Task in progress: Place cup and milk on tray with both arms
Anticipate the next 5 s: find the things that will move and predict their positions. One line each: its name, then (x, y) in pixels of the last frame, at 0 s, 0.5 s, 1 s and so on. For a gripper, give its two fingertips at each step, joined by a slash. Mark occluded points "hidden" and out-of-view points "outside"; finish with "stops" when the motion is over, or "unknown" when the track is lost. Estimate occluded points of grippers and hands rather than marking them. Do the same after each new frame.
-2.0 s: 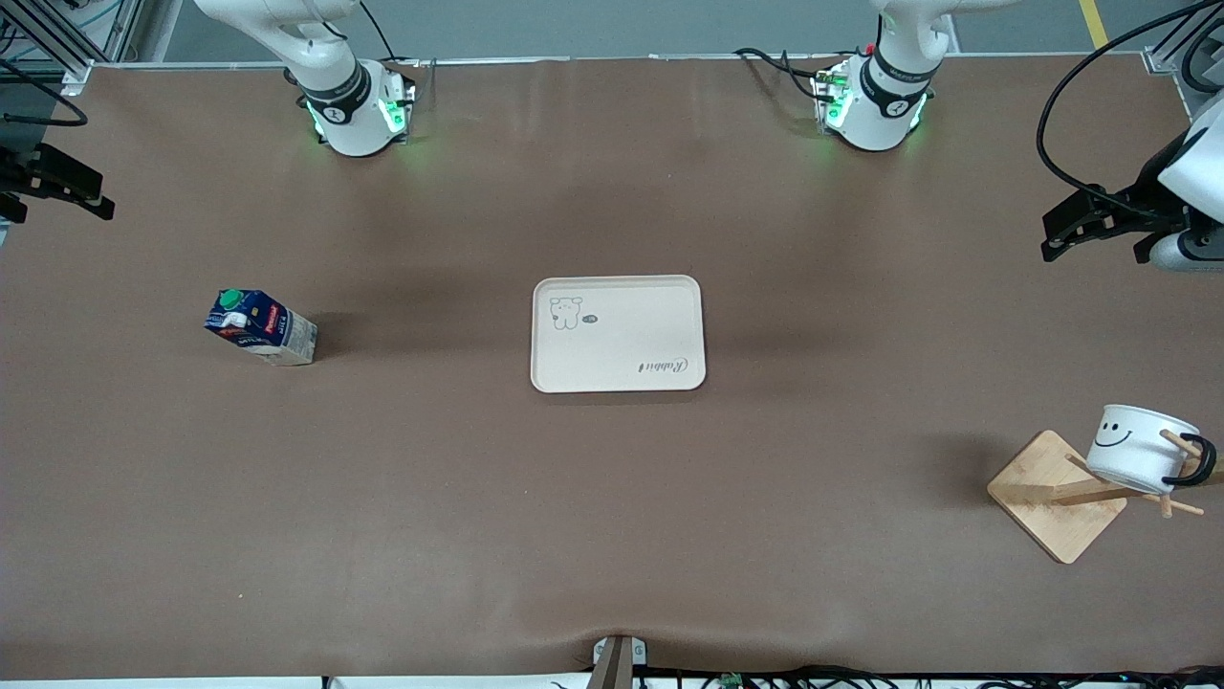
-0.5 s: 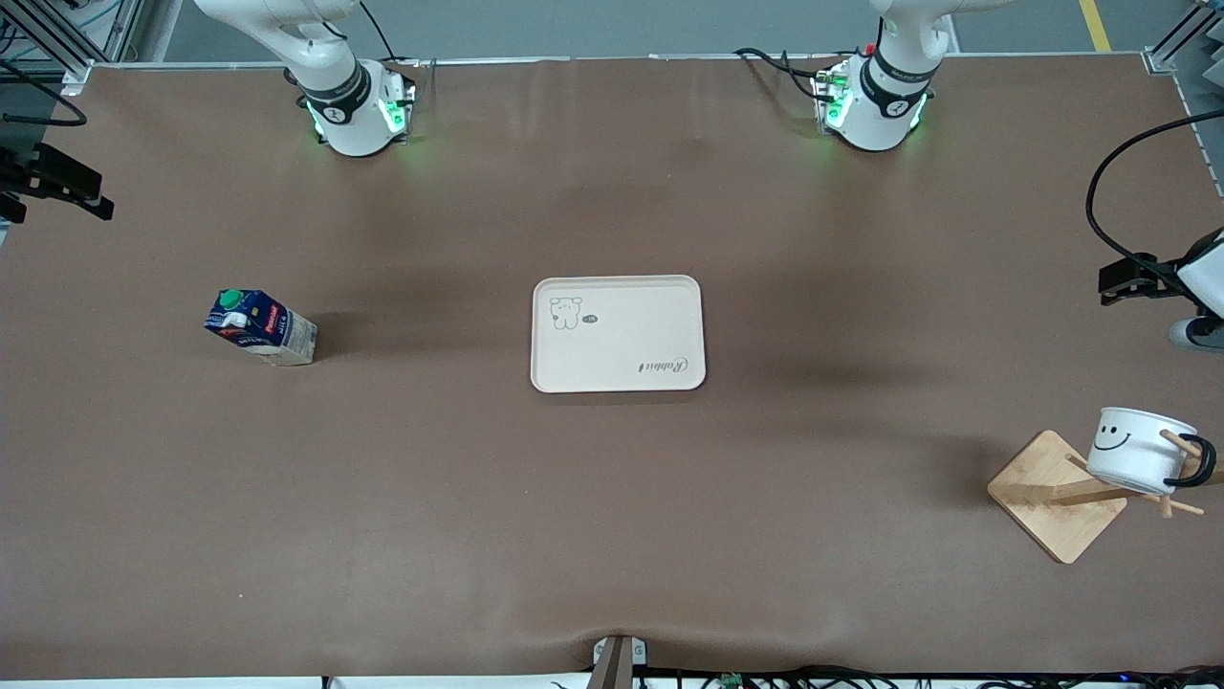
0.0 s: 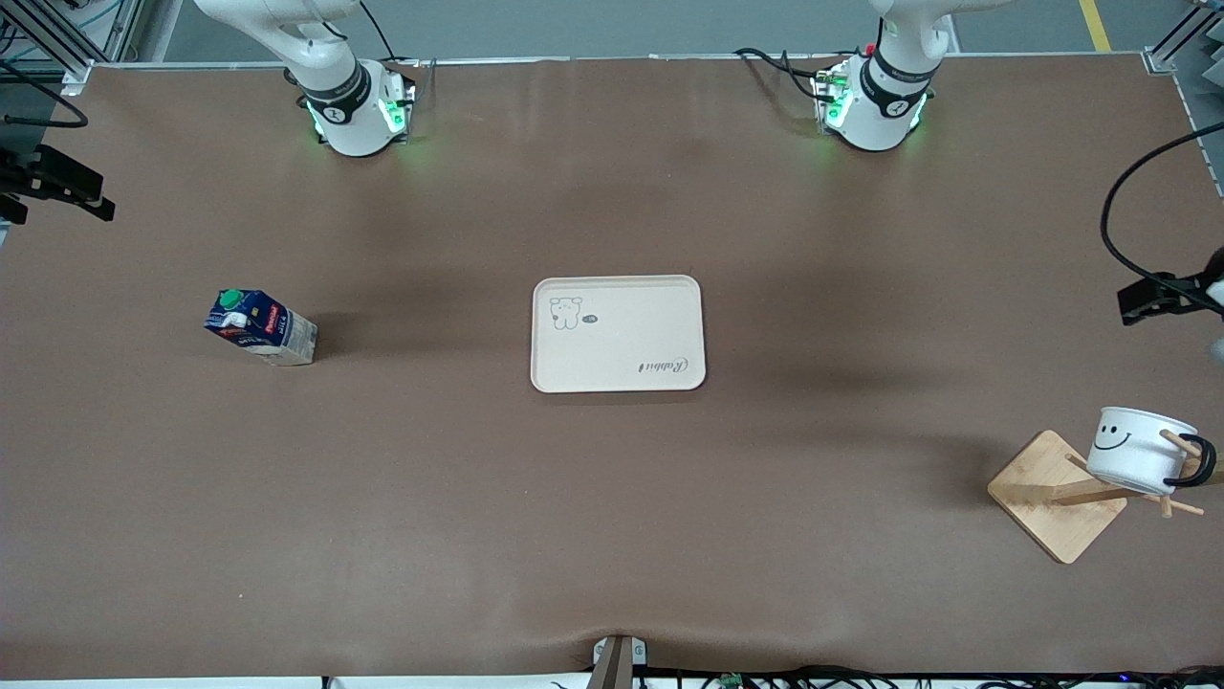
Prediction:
white smiley mug: (1146, 450) (1146, 450) (1146, 450) (1146, 450) (1146, 450) (1146, 451) (1148, 455) (1151, 458) (1147, 453) (1141, 445) (1123, 422)
robot's left gripper: (1129, 319)/(1220, 316) (1163, 359)/outside (1152, 367)/(1202, 348) (1125, 404)/(1175, 386) (1116, 422)/(1165, 405) (1118, 444)/(1162, 429) (1116, 452)/(1150, 441) (1120, 452)/(1137, 448) (1112, 450)/(1117, 449) (1105, 440)/(1109, 439) (1090, 416)/(1095, 416)

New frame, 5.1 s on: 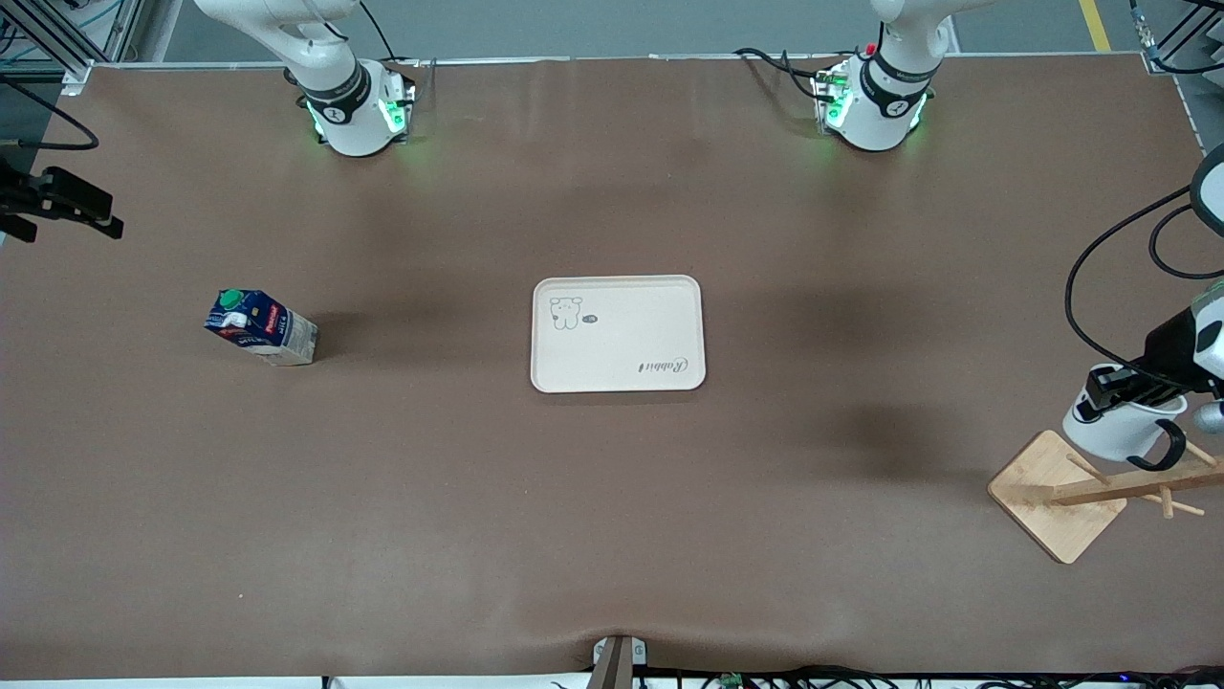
white smiley mug: (1121, 419) (1058, 408) (908, 389) hidden hidden hidden hidden (669, 306) stops
robot's left gripper: (1085, 414)/(1090, 414) (1023, 398)/(1028, 398) (881, 381)/(886, 380) (769, 351)/(773, 350) (694, 315)/(698, 314) (667, 307)/(671, 306) (647, 312)/(651, 311) (638, 306)/(641, 305) (647, 298)/(651, 297) stops
robot's right gripper: (34, 235)/(115, 232) (52, 264)/(131, 258) (122, 292)/(186, 286) (130, 297)/(185, 303) (158, 299)/(209, 312) (173, 325)/(226, 336) (183, 310)/(237, 319) (199, 314)/(251, 318) (204, 319)/(253, 323) (216, 319)/(250, 322) (200, 307)/(234, 309)

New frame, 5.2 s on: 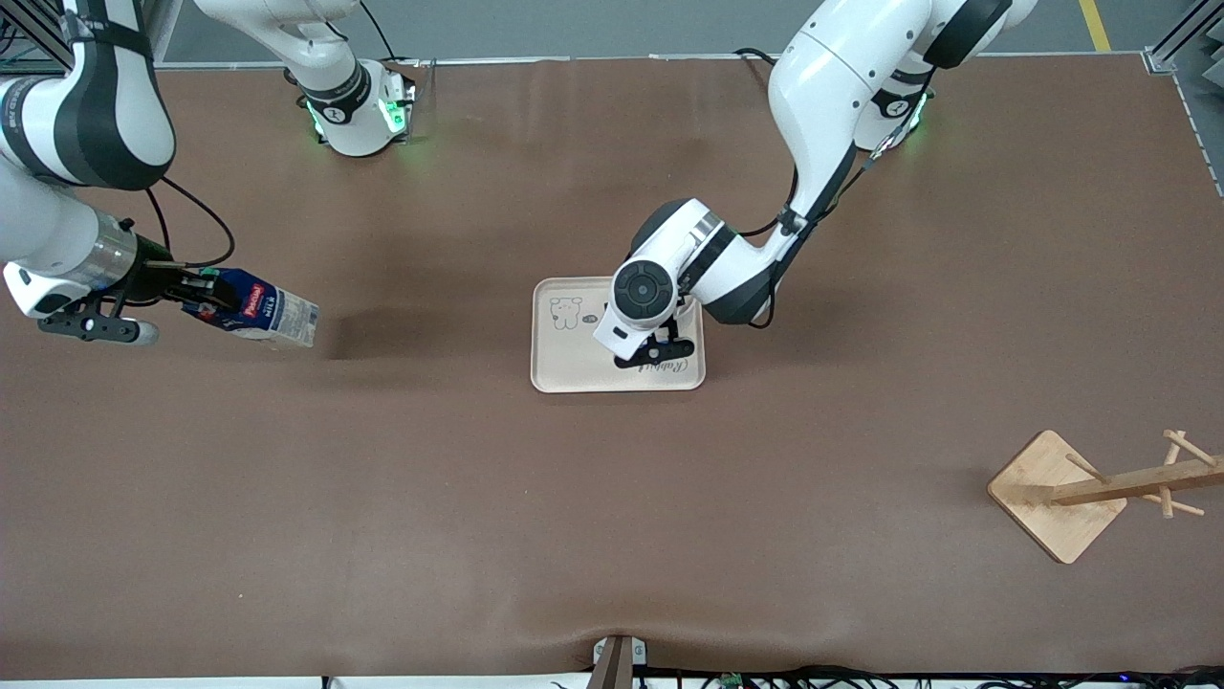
blue milk carton: (254, 308) (286, 313) (317, 318) (333, 320) (355, 319) (397, 314) (471, 321) (528, 315) (560, 312) stops
robot's left gripper: (642, 305)/(646, 304) (636, 307)/(647, 305) (618, 316)/(663, 307) (690, 330)/(749, 315) (860, 365)/(924, 341) (1011, 358)/(1078, 335) (1070, 283)/(1141, 259) (1102, 230)/(1179, 213) (1064, 229)/(1143, 218) (1056, 226)/(1135, 216) (1053, 226)/(1134, 215)
robot's right gripper: (202, 302)/(235, 306) (219, 307)/(254, 309) (280, 308)/(315, 312) (281, 313)/(316, 316) (307, 311)/(341, 313) (345, 309)/(380, 313) (430, 321)/(462, 325) (502, 304)/(534, 312) (534, 296)/(564, 306) (536, 295)/(573, 307) (533, 289)/(585, 305)

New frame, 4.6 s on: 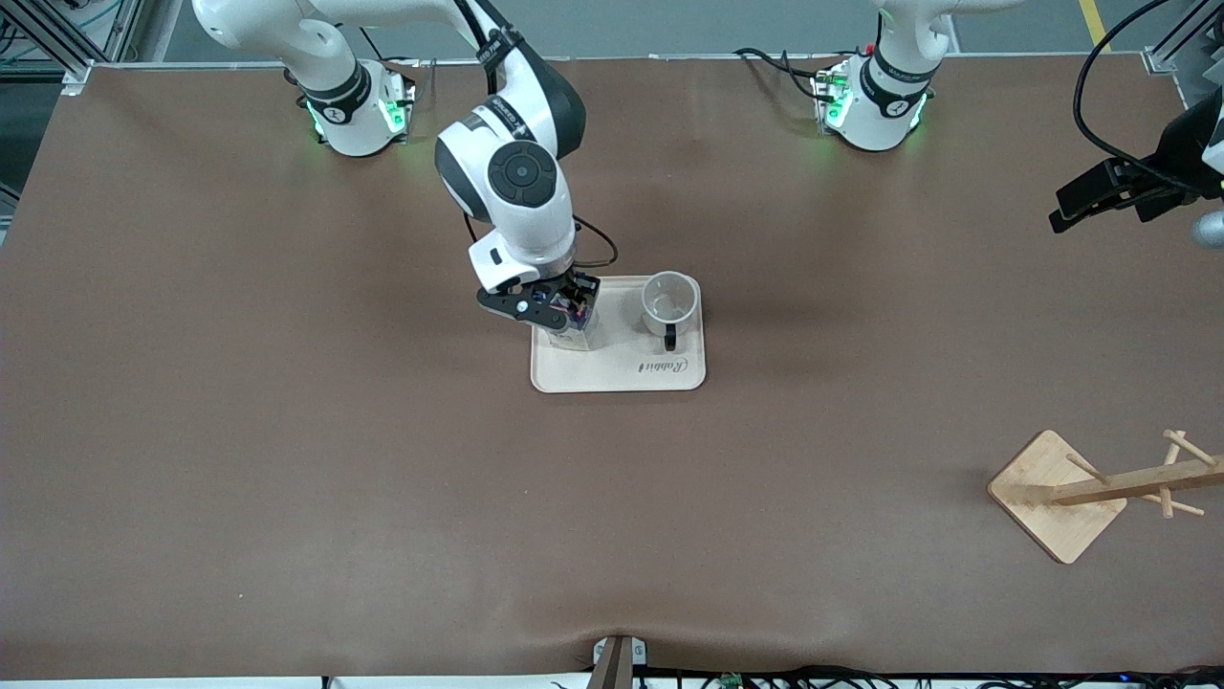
robot's right gripper: (536, 293)/(577, 306) (534, 289)/(586, 306) (515, 259)/(572, 278) (440, 232)/(506, 251) (365, 265)/(437, 275) (225, 286)/(302, 297) (113, 268)/(189, 265) (56, 229)/(136, 226) (31, 228)/(113, 227) stops

